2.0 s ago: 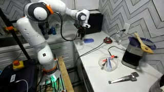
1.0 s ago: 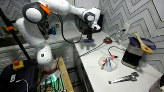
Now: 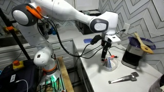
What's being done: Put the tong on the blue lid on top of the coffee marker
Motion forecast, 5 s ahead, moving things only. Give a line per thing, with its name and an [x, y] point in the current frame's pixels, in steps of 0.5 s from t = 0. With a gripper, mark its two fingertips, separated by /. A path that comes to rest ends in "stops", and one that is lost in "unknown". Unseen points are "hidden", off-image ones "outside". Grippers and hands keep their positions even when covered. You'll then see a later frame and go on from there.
gripper: [103, 61]/[105, 55] [106, 64]/[105, 57] [113, 85]/[109, 74] outside/[113, 80] outside/[113, 80] [116, 88]/[110, 75] [120, 82]/[115, 70] [124, 82]/[119, 71] [121, 78]/[118, 72] [120, 74]/[120, 74] [122, 73]/[122, 73]

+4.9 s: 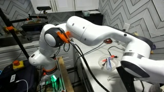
metal tongs: [125, 77] [132, 72] [136, 57] [135, 53] [132, 35] [137, 36] [140, 39] [139, 38] [135, 37] [138, 35] [143, 37]
gripper: [121, 73]/[121, 73] [127, 71]/[127, 70] [128, 52]/[128, 52] [129, 51]/[129, 51] [127, 36]/[127, 36] [132, 35]/[131, 35] [137, 37]/[136, 37] [135, 37]/[135, 37] [131, 36]/[130, 36] [135, 35]/[135, 35] [141, 35]/[141, 35]

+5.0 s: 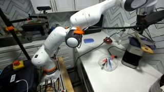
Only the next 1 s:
metal tongs: [143, 37] [141, 41] [140, 41]
gripper: [141, 35]/[141, 35] [140, 39]/[140, 39] [144, 38]/[138, 40]

